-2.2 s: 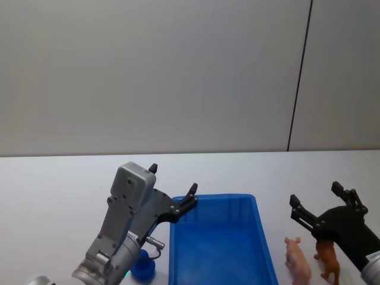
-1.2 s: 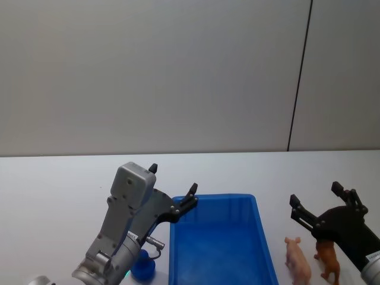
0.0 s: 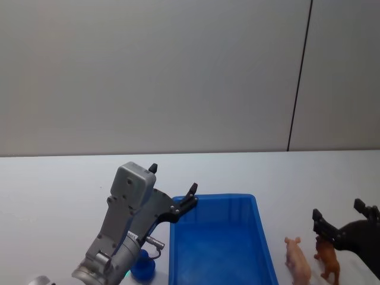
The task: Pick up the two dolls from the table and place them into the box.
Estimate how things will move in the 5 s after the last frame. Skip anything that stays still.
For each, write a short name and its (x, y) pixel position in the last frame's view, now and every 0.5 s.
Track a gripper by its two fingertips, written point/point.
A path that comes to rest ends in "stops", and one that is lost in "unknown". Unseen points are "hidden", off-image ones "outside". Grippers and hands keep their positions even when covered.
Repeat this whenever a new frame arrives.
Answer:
brown toy lion: (327, 254) (327, 254) (327, 254) (327, 253) (326, 251) (317, 229) (287, 209) (244, 208) (201, 256) stops
robot's right gripper: (315, 214)/(355, 204) (318, 233)/(357, 223) (316, 250)/(355, 241) (316, 259)/(349, 252) (323, 263)/(338, 260) (318, 246)/(330, 243) (292, 216)/(303, 212) (242, 213)/(255, 205) (222, 219)/(251, 203) (244, 216)/(279, 201) (274, 232)/(310, 217)

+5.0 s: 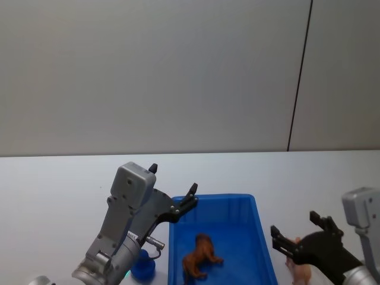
pink toy pig: (298, 262) (298, 262) (298, 262) (298, 262) (294, 238) (274, 213) (227, 243) (207, 271) (212, 274) (215, 276) (215, 276)
robot's left gripper: (154, 165)/(192, 184) (154, 165)/(192, 184) (154, 165)/(192, 184) (154, 165)/(192, 184) (154, 165)/(192, 184) (154, 165)/(192, 184) (154, 165)/(192, 184) (154, 165)/(192, 184) (154, 165)/(192, 184) (148, 171)/(186, 189) (133, 193)/(171, 208)
robot's right gripper: (274, 232)/(310, 217) (288, 255)/(324, 241) (287, 273)/(322, 259) (287, 273)/(307, 265) (290, 255)/(304, 250) (270, 223)/(284, 217) (237, 215)/(256, 206) (237, 213)/(271, 199) (270, 211)/(307, 199) (284, 211)/(323, 201) (289, 211)/(327, 202)

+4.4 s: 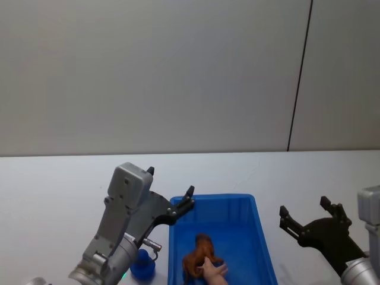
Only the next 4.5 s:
blue round-topped toy: (143, 266) (143, 266) (143, 266) (143, 266) (143, 266) (144, 260) (145, 250) (160, 246) (183, 247) (202, 247)
robot's left gripper: (151, 169)/(189, 187) (136, 187)/(174, 203) (126, 211)/(163, 226) (123, 229)/(158, 244) (126, 237)/(156, 251) (133, 246)/(148, 253) (139, 242)/(146, 246) (147, 208)/(153, 211) (175, 180)/(180, 183) (193, 166)/(213, 179)
robot's right gripper: (283, 211)/(321, 201) (288, 211)/(327, 202) stops

